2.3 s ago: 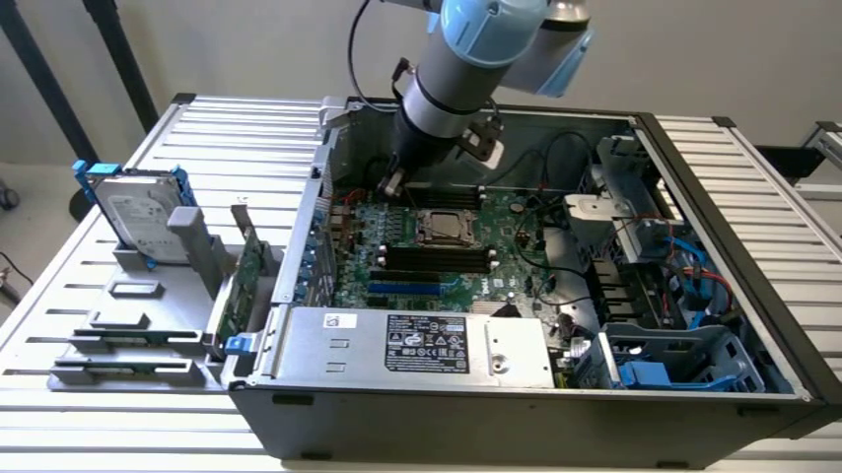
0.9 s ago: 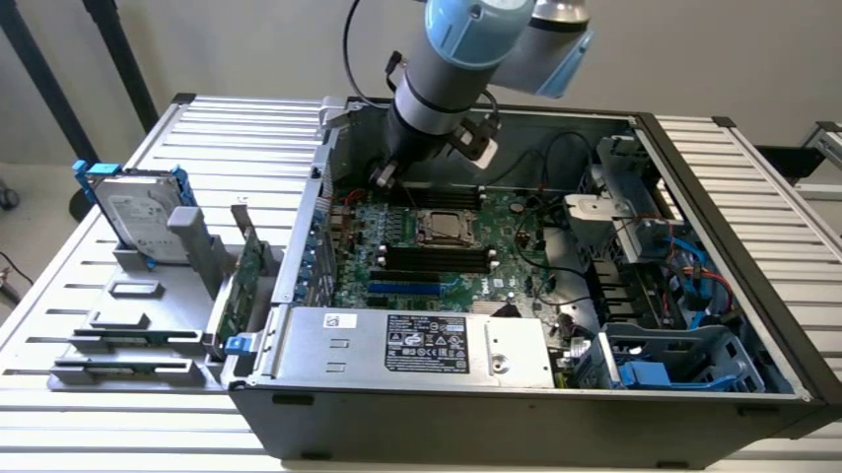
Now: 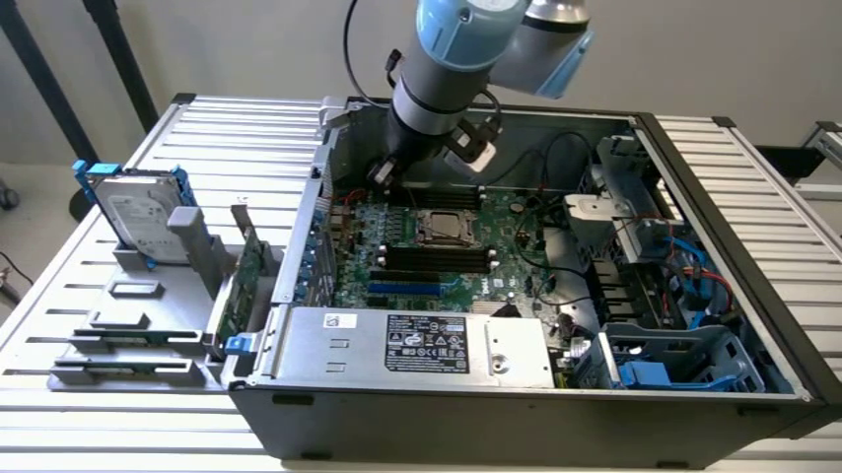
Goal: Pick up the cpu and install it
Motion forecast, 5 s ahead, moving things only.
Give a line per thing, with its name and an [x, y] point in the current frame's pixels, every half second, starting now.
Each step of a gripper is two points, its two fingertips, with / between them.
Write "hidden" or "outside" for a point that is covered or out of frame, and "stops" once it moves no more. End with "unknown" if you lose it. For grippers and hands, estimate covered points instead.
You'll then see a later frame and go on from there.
metal CPU socket lever: [412, 196] [414, 195] [415, 194] [416, 193] [418, 192] [421, 192] [425, 193] [429, 195] stops
gripper: [395, 183]/[395, 183] [397, 181]/[397, 180] [400, 177]/[400, 177] [403, 176]/[404, 176] [407, 176]/[407, 176] [411, 178]/[411, 178] [416, 182]/[416, 182] [417, 186]/[417, 185] [420, 188]/[420, 188] stops

